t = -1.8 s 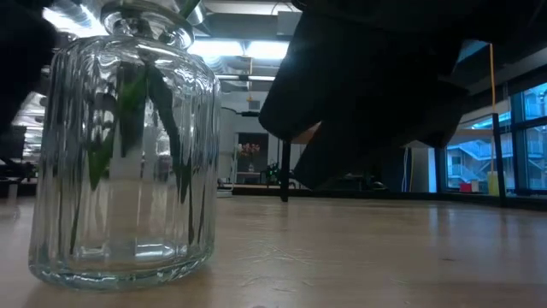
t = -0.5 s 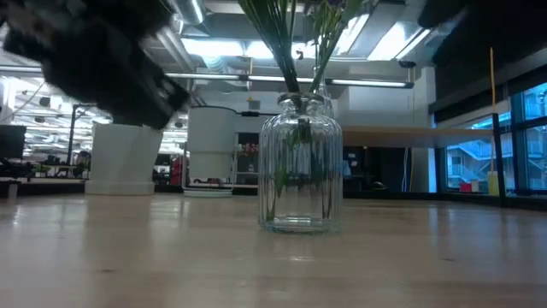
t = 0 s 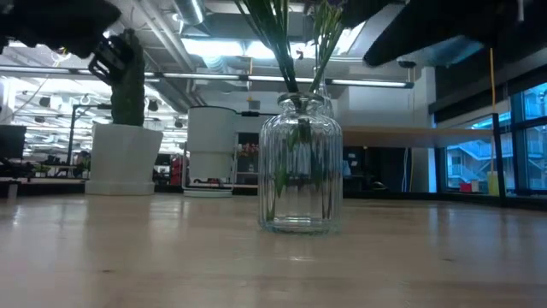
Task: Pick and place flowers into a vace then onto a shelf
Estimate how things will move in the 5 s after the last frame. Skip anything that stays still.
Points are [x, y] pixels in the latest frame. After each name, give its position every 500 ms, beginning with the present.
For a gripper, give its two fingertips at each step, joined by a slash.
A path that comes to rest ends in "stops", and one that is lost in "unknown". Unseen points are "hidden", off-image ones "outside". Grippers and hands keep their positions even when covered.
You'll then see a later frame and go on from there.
ribbed glass vase: [301, 167] [301, 167] [301, 167] [301, 167] [303, 166] [304, 142] hidden hidden hidden hidden hidden
purple flowers with green stems: [292, 64] [292, 64] [292, 64] [292, 64] [292, 63] [294, 50] hidden hidden hidden hidden hidden
robot's left gripper: [119, 16]/[119, 16] outside [105, 19]/[104, 18] [106, 21]/[106, 20] [109, 26]/[109, 26] [109, 26]/[109, 26] [109, 24]/[109, 24] [109, 22]/[109, 22] [117, 25]/[116, 25] [153, 43]/[152, 43] [169, 49]/[169, 49]
robot's right gripper: [344, 37]/[366, 69] [315, 72]/[358, 114] [277, 98]/[323, 122] [266, 114]/[307, 131] [281, 126]/[302, 135] [278, 114]/[299, 124] outside outside outside outside outside

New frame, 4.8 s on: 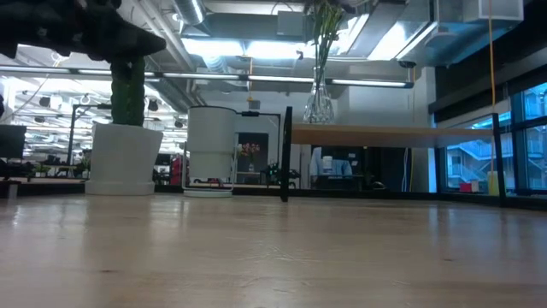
ribbed glass vase: hidden hidden [410, 62] [417, 97] [420, 108] [421, 113] stops
purple flowers with green stems: hidden hidden [402, 15] [400, 43] [401, 54] [402, 58] [402, 58] [403, 58] stops
robot's left gripper: [165, 43]/[165, 43] [171, 55]/[171, 55] stops
robot's right gripper: outside outside [401, 39]/[405, 43] [405, 80]/[412, 83] [409, 98]/[415, 100] [409, 97]/[417, 100] [411, 99]/[418, 101] [412, 100]/[421, 102] [411, 100]/[423, 103] stops

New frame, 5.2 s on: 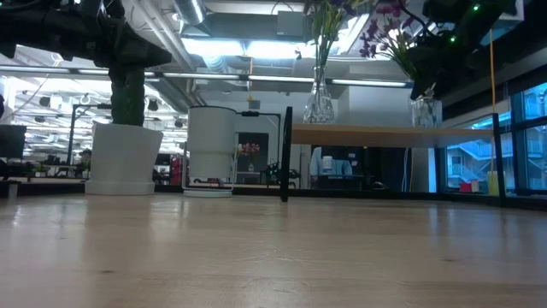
robot's left gripper: [171, 57]/[171, 57] [171, 57]/[171, 57] [171, 57]/[171, 57] [171, 57]/[171, 57] [171, 57]/[171, 57] [171, 57]/[171, 57] [171, 57]/[171, 56] [172, 42]/[172, 42] [173, 42]/[173, 42] [173, 43]/[173, 43] [154, 37]/[154, 37]
robot's right gripper: [414, 103]/[429, 105] [417, 101]/[435, 103] [421, 96]/[439, 98] [424, 97]/[443, 100] [424, 88]/[442, 92] [433, 86]/[453, 92] [429, 67]/[446, 79] outside/[368, 14] outside/[374, 21] [432, 2]/[406, 34] [447, 0]/[419, 33]

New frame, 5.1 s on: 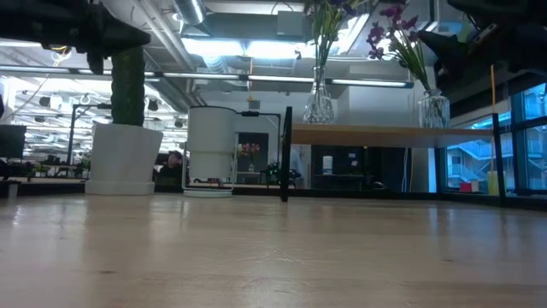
robot's left gripper: [150, 39]/[150, 39] [154, 45]/[154, 45] [153, 52]/[153, 52] [149, 48]/[149, 47] [149, 63]/[149, 63] stops
robot's right gripper: [447, 0]/[419, 33] [444, 4]/[417, 34] [433, 19]/[412, 46] [433, 18]/[412, 45] [432, 31]/[411, 56] [422, 64]/[407, 82] [411, 68]/[403, 85] [418, 68]/[406, 85] [422, 75]/[410, 92] [436, 63]/[422, 81] [435, 70]/[422, 88]

